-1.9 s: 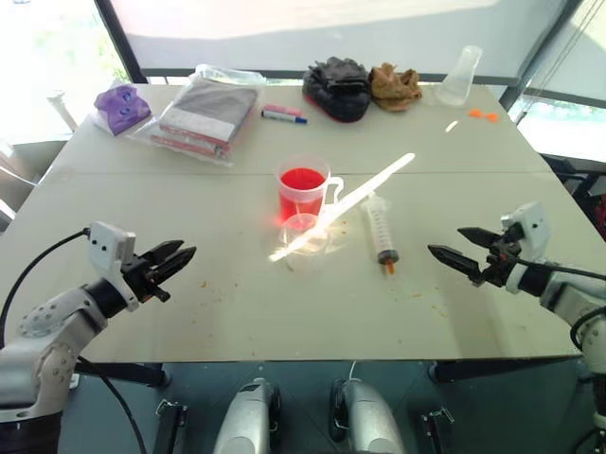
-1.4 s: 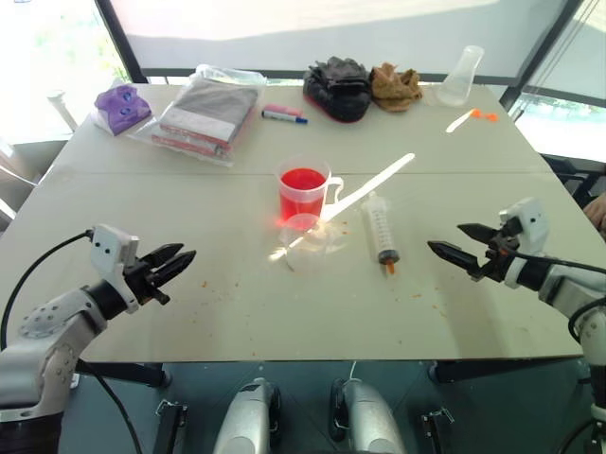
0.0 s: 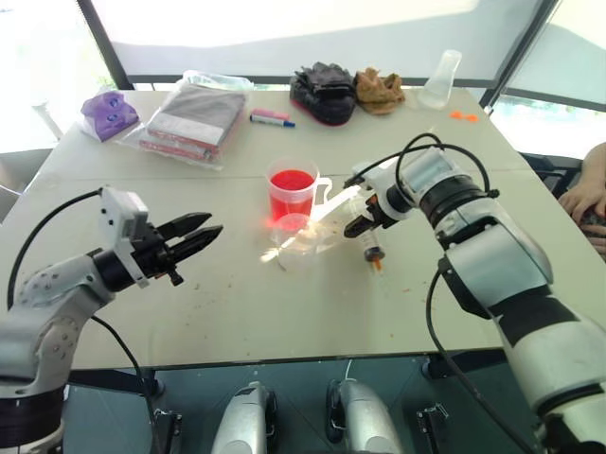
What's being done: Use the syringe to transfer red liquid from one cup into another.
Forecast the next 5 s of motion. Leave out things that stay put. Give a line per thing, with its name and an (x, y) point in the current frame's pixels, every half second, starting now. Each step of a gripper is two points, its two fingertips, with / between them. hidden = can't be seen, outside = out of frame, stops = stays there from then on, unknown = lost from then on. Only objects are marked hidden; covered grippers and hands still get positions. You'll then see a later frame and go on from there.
clear syringe with orange tip: (366, 230) (374, 202) (338, 93) (276, 74) (267, 96) (273, 117) (278, 131) (281, 137) (281, 136) (275, 130) (271, 112)
left gripper: (223, 226)/(212, 215) (214, 222)/(202, 210) (171, 125)/(159, 115) (210, 38)/(198, 26) (246, 33)/(236, 19) (266, 55)/(257, 37) (274, 72)/(267, 56) (278, 79)/(271, 64) (277, 76)/(270, 61) (271, 65)/(264, 49) (252, 81)/(243, 65)
right gripper: (345, 234)/(364, 219) (357, 201)/(374, 192) (318, 84)/(351, 71) (256, 74)/(291, 61) (246, 99)/(280, 86) (253, 119)/(283, 105) (259, 131)/(287, 119) (264, 138)/(291, 127) (265, 141)/(293, 130) (259, 139)/(287, 128) (254, 122)/(284, 112)

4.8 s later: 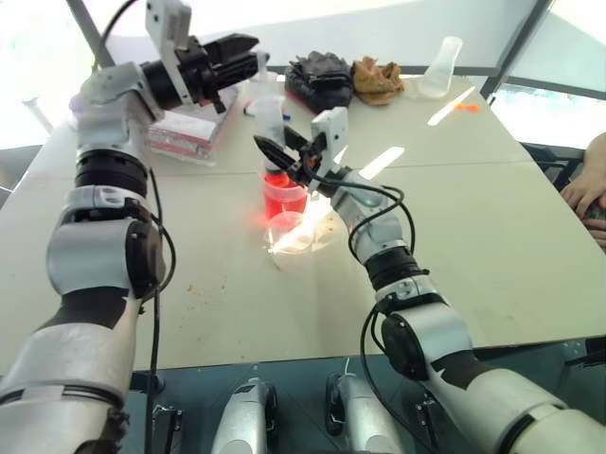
clear syringe with orange tip: (270, 125) (274, 94) (295, 45) (301, 108) (283, 144) (285, 159) (281, 157) (281, 171) (279, 174) (277, 178) (301, 156)
left gripper: (267, 58)/(259, 41) (230, 115)/(221, 101) (214, 133)/(205, 122) (226, 89)/(215, 76) (273, 56)/(264, 40) (278, 71)/(270, 54) (273, 87)/(267, 70) (280, 109)/(277, 91) (281, 113)/(278, 104) (280, 124)/(276, 114) (270, 129)/(263, 113)
right gripper: (254, 136)/(282, 126) (255, 100)/(286, 91) (272, 43)/(313, 34) (278, 118)/(316, 109) (262, 153)/(297, 144) (265, 167)/(298, 156) (261, 167)/(294, 154) (262, 178)/(294, 164) (258, 178)/(291, 165) (257, 180)/(289, 168) (281, 157)/(314, 146)

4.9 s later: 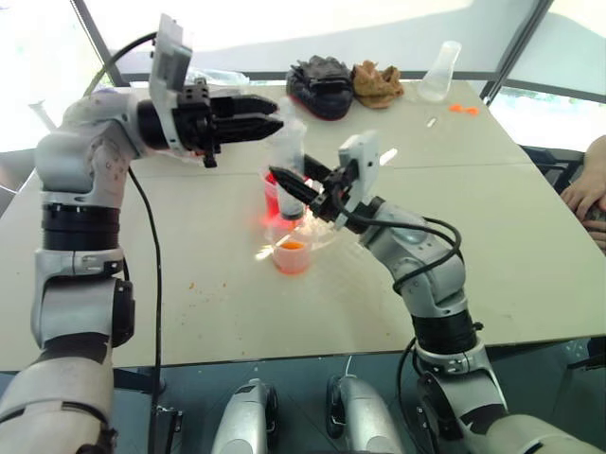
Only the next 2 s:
clear syringe with orange tip: (290, 166) (348, 119) (374, 232) (391, 231) (415, 230)
left gripper: (284, 123)/(278, 106) (212, 152)/(202, 139) (232, 216)/(220, 202) (224, 219)/(211, 207) (214, 220)/(200, 210)
right gripper: (269, 167)/(302, 154) (328, 117)/(364, 113) (358, 224)/(377, 217) (381, 226)/(405, 215) (415, 230)/(442, 215)

